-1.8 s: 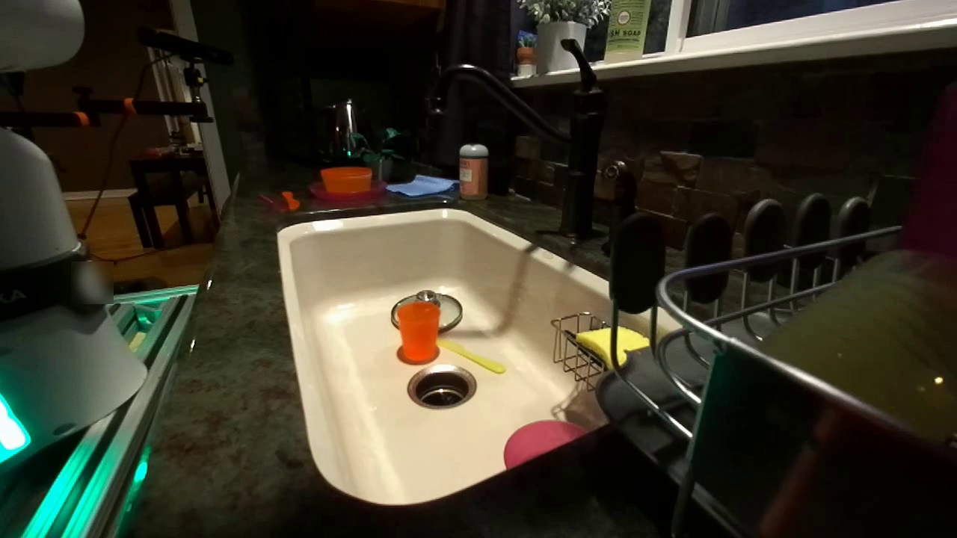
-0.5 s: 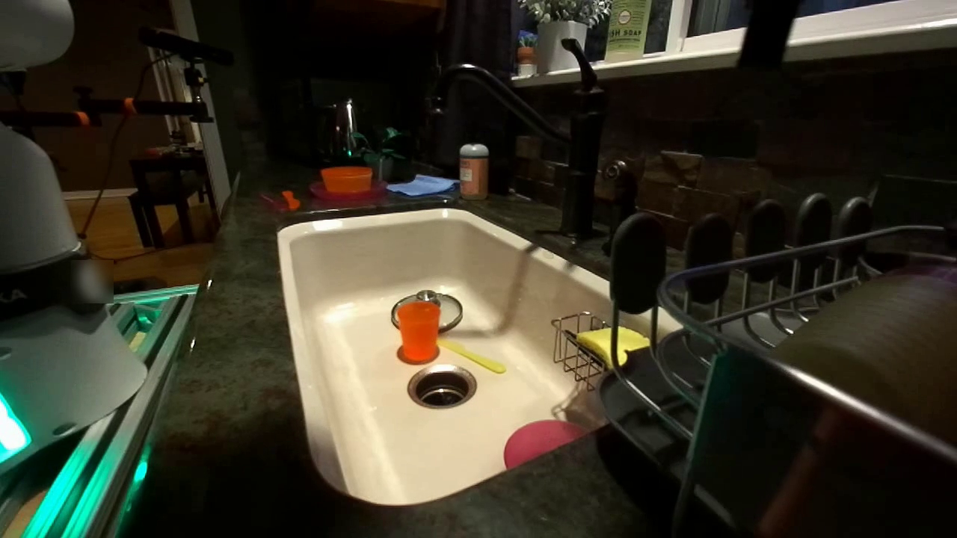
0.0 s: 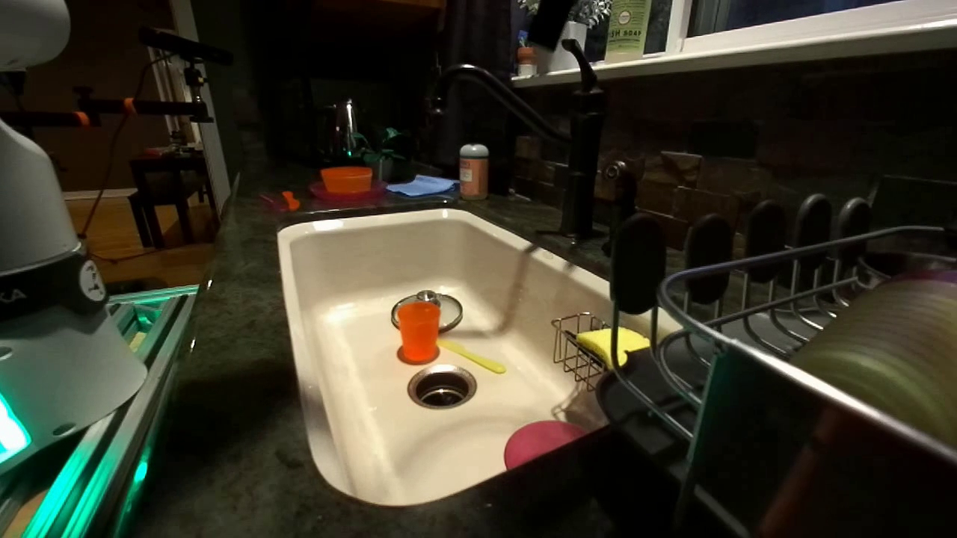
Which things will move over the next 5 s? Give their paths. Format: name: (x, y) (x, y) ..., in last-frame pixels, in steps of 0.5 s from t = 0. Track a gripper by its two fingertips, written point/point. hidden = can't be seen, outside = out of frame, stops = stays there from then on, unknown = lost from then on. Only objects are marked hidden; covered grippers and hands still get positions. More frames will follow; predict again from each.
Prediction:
gripper: outside/(540, 44) outside/(493, 58) (449, 81)/(424, 115) (408, 189)/(377, 190) (402, 196)/(371, 194) (435, 241)/(399, 228) (449, 290)/(411, 269) (432, 318)/(398, 295) (433, 338)/(400, 314) (445, 339)/(414, 315) (449, 340)/(420, 314)

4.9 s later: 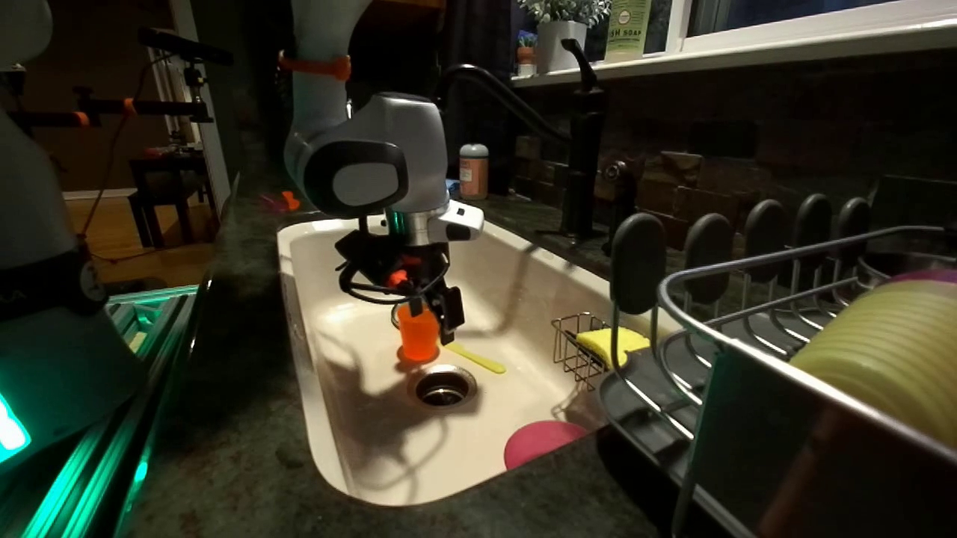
orange plastic cup: (419, 330) (423, 331) (428, 331) (432, 330) (436, 309) (443, 284) (466, 243) (501, 189) (548, 135) (584, 101) (682, 74)
gripper: (447, 339)/(418, 314) (453, 342)/(425, 317) (447, 342)/(433, 328) (448, 324)/(447, 322) (453, 311)/(452, 310) (458, 279)/(457, 278) (480, 230)/(479, 229) (521, 147)/(520, 147) (549, 103)/(549, 105) (579, 74)/(578, 76) outside

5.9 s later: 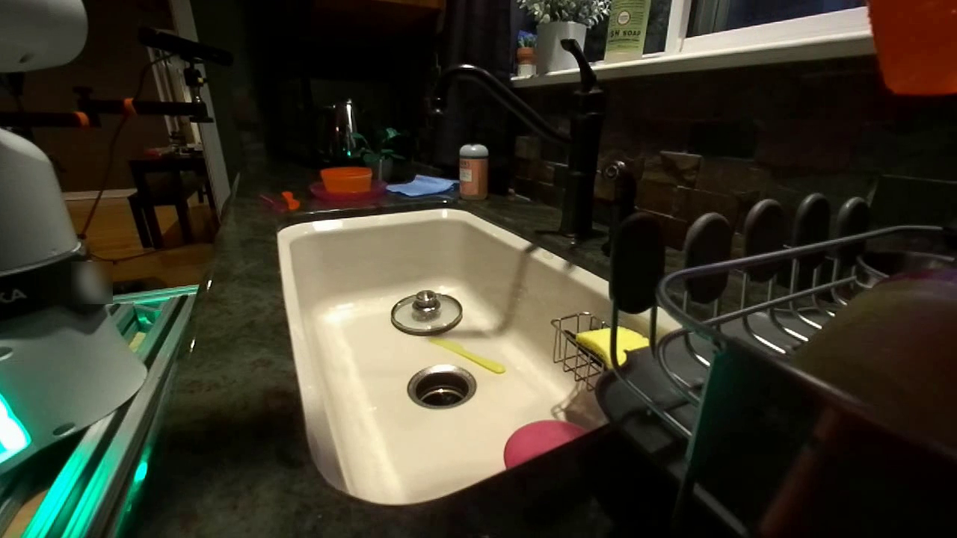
orange plastic cup: (920, 30) (939, 39) hidden hidden hidden hidden (948, 221) (920, 216) (882, 209) (878, 200) (871, 206)
yellow ribbed cup: (888, 368) (888, 368) (888, 368) (888, 368) (888, 368) (888, 368) (849, 378) (812, 358) (783, 338) stops
pink plastic cup: (930, 326) (930, 326) (930, 326) (930, 326) (930, 326) (930, 326) (907, 341) (868, 315) (828, 284) stops

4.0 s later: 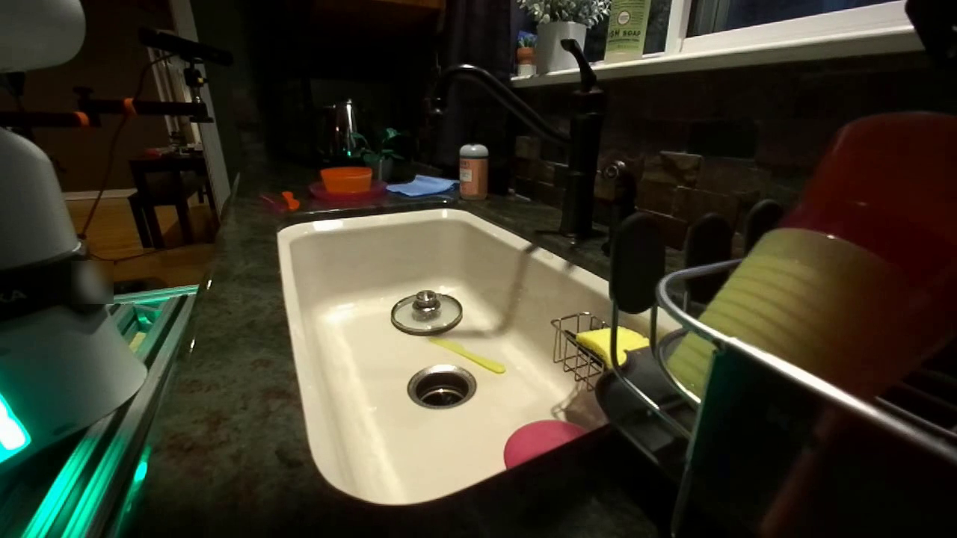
orange plastic cup: (882, 209) (878, 200) (871, 206) (860, 235) (888, 271) (916, 306) (938, 329) (945, 318) stops
yellow ribbed cup: (783, 338) (789, 338) (790, 339) (784, 342) (799, 360) (814, 378) (827, 391) stops
pink plastic cup: (828, 284) (830, 276) (828, 276) (821, 289) (844, 315) (868, 342) (887, 360) (894, 356) stops
gripper: outside outside outside outside outside/(948, 211) outside/(894, 201) outside/(911, 76) outside outside outside outside

